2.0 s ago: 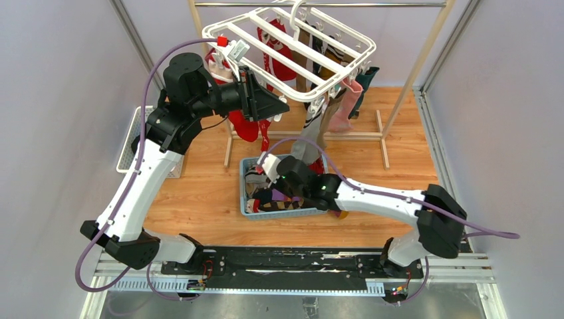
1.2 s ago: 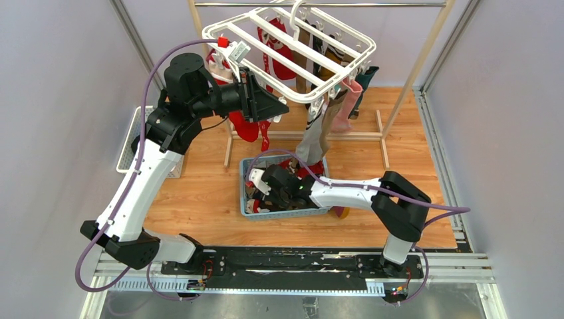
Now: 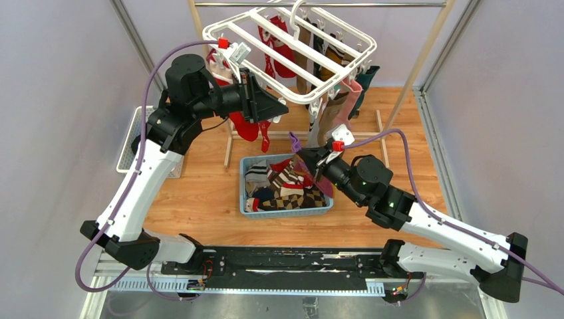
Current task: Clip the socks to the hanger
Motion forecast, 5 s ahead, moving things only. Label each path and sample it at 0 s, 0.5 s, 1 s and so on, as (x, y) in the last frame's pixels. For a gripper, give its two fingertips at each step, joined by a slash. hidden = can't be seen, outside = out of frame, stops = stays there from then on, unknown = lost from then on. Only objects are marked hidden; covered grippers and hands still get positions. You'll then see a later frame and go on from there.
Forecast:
purple and maroon sock: (311, 170) (294, 162) (293, 161) (291, 161) (286, 160) (283, 159) (288, 158) (286, 156) (287, 154) (284, 154) (281, 154)
robot's right gripper: (298, 149)/(298, 148) (291, 135)/(292, 135) (284, 133)/(284, 132) (279, 135)/(280, 135) (276, 135)/(277, 134) (277, 132)/(277, 132) (283, 127)/(283, 126) (284, 126)/(284, 125) (283, 127)/(284, 126) (281, 123)/(282, 122) (279, 121)/(280, 121)

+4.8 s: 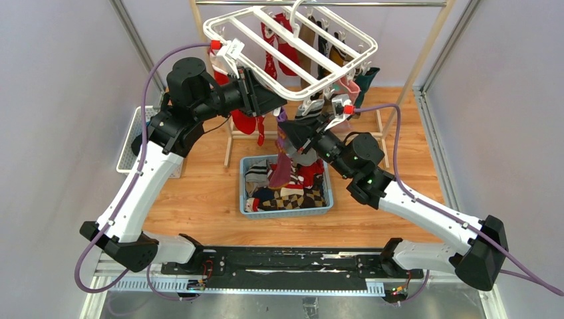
purple and maroon sock: (282, 154) (279, 153) (279, 152) (280, 153) (280, 153) (278, 153) (274, 153) (276, 153) (283, 149) (298, 151) (316, 148)
robot's left gripper: (282, 97)/(286, 98) (282, 98)/(286, 99) (282, 97)/(286, 99) (282, 97)/(286, 98) (281, 97)/(286, 98) (281, 97)/(286, 98) (281, 96)/(285, 98) (277, 95)/(289, 99) (256, 119)/(275, 132) (212, 134)/(235, 143) (193, 149)/(217, 151)
robot's right gripper: (280, 121)/(280, 121) (275, 119)/(275, 119) (274, 118)/(275, 118) (276, 120)/(277, 120) (277, 121)/(277, 121) (274, 119)/(274, 119) (271, 117)/(272, 117) (274, 113)/(274, 113) (279, 114)/(283, 112) (293, 139)/(312, 130) (345, 154)/(371, 157)

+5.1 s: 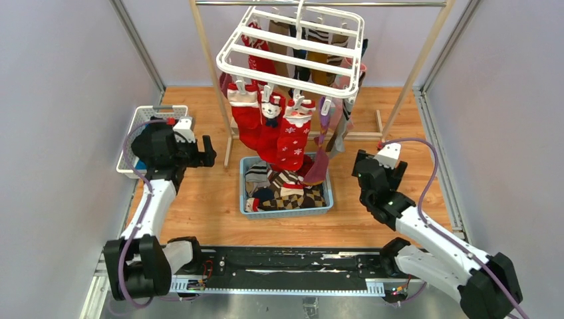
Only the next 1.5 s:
purple and maroon sock: (321, 146) (339, 137) (355, 128) (362, 121)
white clip hanger: (293, 50) (302, 48) stops
robot's right gripper: (366, 160)/(392, 168) (398, 168)/(421, 182) (389, 162)/(413, 171) (377, 158)/(402, 162)

